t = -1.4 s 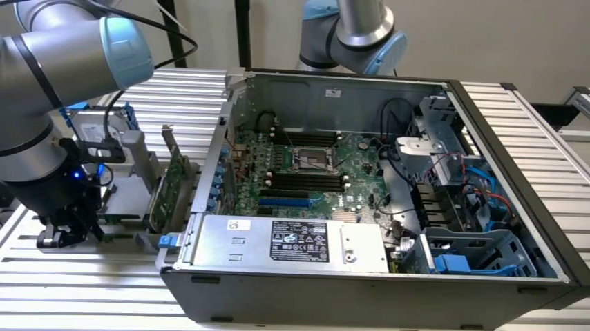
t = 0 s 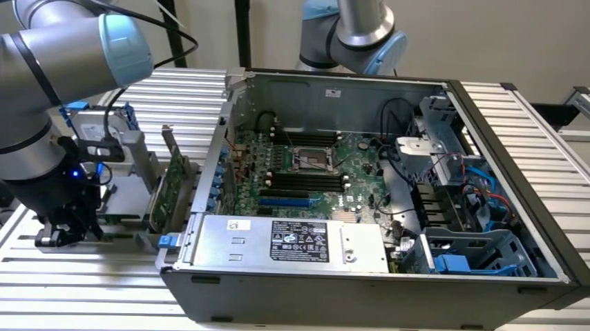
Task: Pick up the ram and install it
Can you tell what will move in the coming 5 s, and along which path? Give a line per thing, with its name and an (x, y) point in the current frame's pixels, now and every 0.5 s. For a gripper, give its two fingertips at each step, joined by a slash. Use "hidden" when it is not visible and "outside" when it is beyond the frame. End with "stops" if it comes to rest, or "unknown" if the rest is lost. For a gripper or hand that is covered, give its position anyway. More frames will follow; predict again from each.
green RAM stick: (90, 235) (85, 230) (81, 225) (76, 220) (72, 212) (70, 202) (74, 193) (82, 183) (93, 173) (108, 164) (123, 156)
gripper: (94, 237)/(94, 237) (92, 234)/(92, 234) (86, 228)/(86, 228) (80, 219)/(80, 219) (74, 209)/(74, 209) (73, 200)/(73, 200) (77, 192)/(77, 192) (87, 183)/(87, 183) (100, 173)/(100, 173) (113, 164)/(113, 164) (128, 154)/(128, 154)

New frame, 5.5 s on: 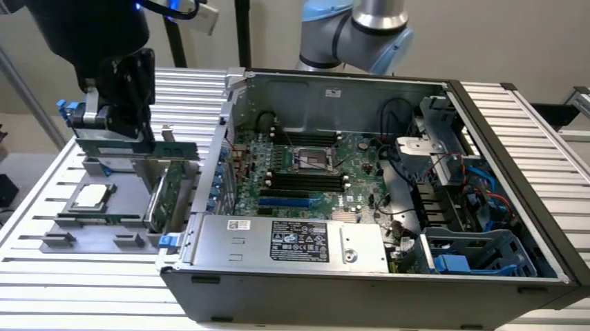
green RAM stick: (137, 149) (158, 148) (178, 147) (198, 148) (218, 149) (239, 150) (256, 151) (273, 151) (289, 151) (295, 146) (300, 142)
gripper: (146, 148)/(146, 148) (164, 146)/(164, 146) (185, 146)/(185, 146) (205, 147)/(205, 147) (225, 147)/(225, 147) (245, 148)/(245, 148) (265, 150)/(265, 150) (283, 150)/(283, 150) (295, 149)/(295, 149) (304, 147)/(304, 147) (309, 142)/(309, 142)

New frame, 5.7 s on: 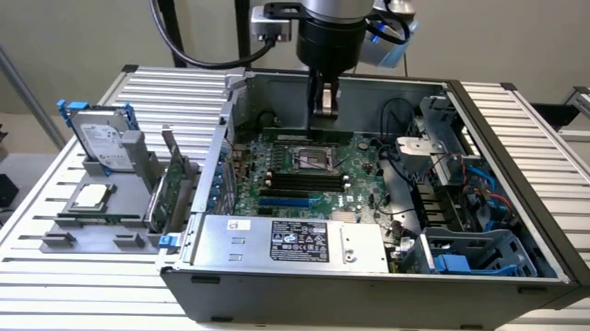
green RAM stick: (307, 136) (308, 132) (308, 131) (308, 131) (308, 131) (308, 131) (308, 133) (310, 139) (310, 144) (310, 148) (311, 152)
gripper: (313, 135)/(313, 135) (314, 131)/(314, 131) (313, 128)/(313, 128) (313, 129)/(313, 129) (313, 129)/(313, 129) (313, 129)/(313, 129) (313, 129)/(313, 129) (314, 137)/(314, 137) (316, 143)/(316, 143) (316, 147)/(316, 147) (316, 151)/(316, 151)

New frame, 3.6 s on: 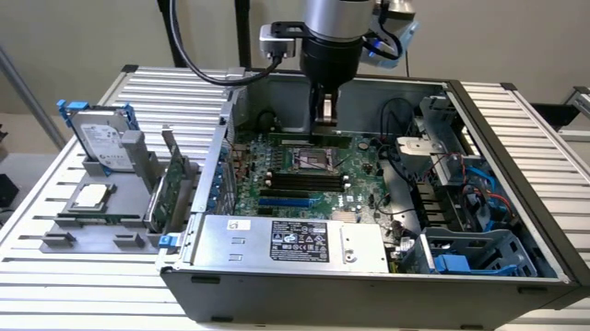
green RAM stick: (310, 141) (310, 145) (310, 149) (311, 153) (311, 157) (310, 161) (310, 165) (309, 169) (309, 172) stops
gripper: (315, 139)/(315, 139) (316, 144)/(316, 144) (316, 148)/(316, 148) (316, 152)/(316, 152) (315, 155)/(315, 155) (315, 157)/(315, 157) (314, 163)/(314, 163) (314, 167)/(314, 167) (313, 170)/(313, 170) stops

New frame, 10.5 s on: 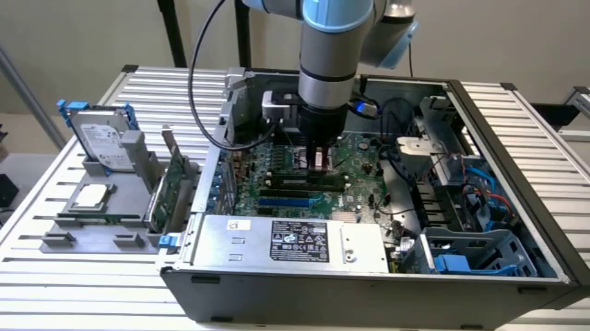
gripper: (312, 180)/(312, 180) (312, 159)/(313, 193) (312, 157)/(313, 191) (313, 151)/(314, 185) (313, 171)/(313, 171) (313, 171)/(313, 171) (313, 171)/(313, 171) (313, 171)/(313, 171) (313, 171)/(313, 171) (311, 172)/(311, 172) (311, 175)/(311, 175)

